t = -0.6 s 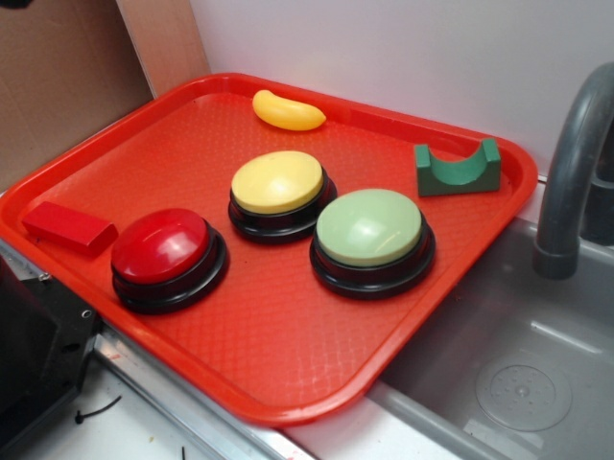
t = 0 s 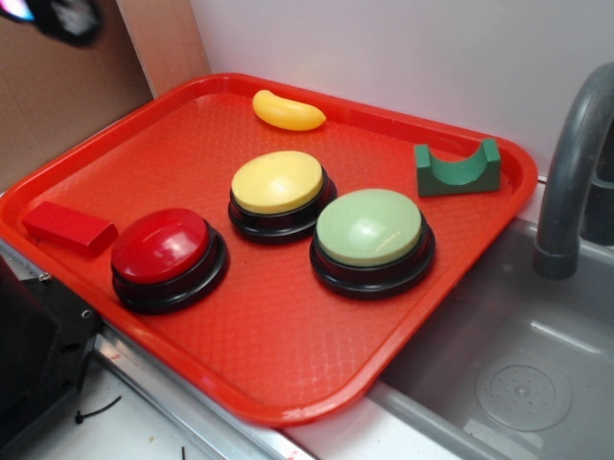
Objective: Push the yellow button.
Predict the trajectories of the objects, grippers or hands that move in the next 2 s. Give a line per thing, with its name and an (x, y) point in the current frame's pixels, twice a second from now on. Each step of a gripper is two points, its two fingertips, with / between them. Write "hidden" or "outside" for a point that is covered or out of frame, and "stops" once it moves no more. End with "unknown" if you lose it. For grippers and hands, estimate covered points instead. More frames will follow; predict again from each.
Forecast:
robot's right gripper: (32, 16)/(75, 33) (179, 99)/(221, 121) (241, 152)/(277, 185) (271, 155)/(305, 189) (216, 105)/(256, 137)

